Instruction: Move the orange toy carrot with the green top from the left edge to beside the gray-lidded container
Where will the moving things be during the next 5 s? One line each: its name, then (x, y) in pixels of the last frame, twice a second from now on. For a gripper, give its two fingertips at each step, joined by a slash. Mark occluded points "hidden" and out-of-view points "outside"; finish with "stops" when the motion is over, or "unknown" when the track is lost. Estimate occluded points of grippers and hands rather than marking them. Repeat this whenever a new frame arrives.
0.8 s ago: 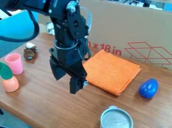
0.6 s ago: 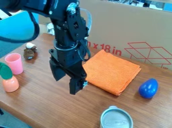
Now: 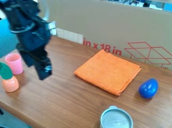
orange toy carrot with green top: (9, 78) (9, 78) (9, 78) (9, 78) (9, 78) (9, 78) (17, 74) (40, 67) (69, 85) (80, 97) (81, 98)
black robot gripper: (29, 67)/(41, 79) (7, 61)/(19, 73) (4, 60)/(11, 71) (1, 58)/(2, 70) (0, 61)/(4, 73) (1, 66)/(7, 75) (13, 65)/(15, 68) (36, 57)/(39, 60) (65, 75)/(67, 78) (74, 84)/(76, 87) (63, 75)/(69, 82)

